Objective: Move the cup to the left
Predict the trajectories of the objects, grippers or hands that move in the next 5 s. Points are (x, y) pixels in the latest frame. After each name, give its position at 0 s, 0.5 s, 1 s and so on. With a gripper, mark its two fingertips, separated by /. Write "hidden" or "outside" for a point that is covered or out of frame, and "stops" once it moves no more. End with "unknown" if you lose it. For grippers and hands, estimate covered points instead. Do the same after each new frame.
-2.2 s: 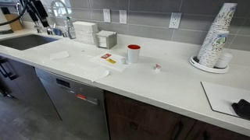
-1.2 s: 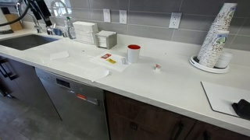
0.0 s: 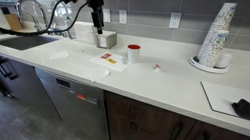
white mug with red handle and interior: (134, 54) (134, 54) (134, 54) (134, 54) (134, 54) (134, 54) (134, 54) (133, 54) (134, 52) (130, 43) (118, 34)
gripper: (101, 34)/(103, 27) (114, 40)/(119, 34) (118, 43)/(124, 37) (119, 43)/(125, 36) (124, 47)/(130, 41) (126, 51)/(133, 45) (127, 55)/(133, 49) (130, 56)/(132, 54) (131, 54)/(132, 54) (132, 44)/(133, 43) (116, 35)/(117, 34)

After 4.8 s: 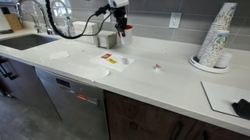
white mug with red handle and interior: (126, 35) (105, 33) (87, 33) (85, 33) (82, 31) (64, 26) (58, 33) (59, 34) (54, 39) (53, 43) (54, 46)
gripper: (124, 37)/(125, 36) (105, 34)/(105, 34) (89, 33)/(89, 33) (88, 33)/(87, 33) (86, 32)/(85, 31) (69, 25)/(68, 25) (65, 32)/(64, 31) (65, 33)/(64, 33) (60, 38)/(59, 38) (59, 41)/(58, 41) (61, 44)/(59, 44)

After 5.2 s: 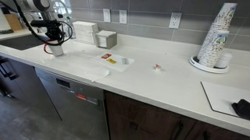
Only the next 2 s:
gripper: (61, 45)/(60, 45) (63, 46)/(60, 46) (65, 40)/(57, 40) (62, 27)/(48, 28) (67, 27)/(53, 26)

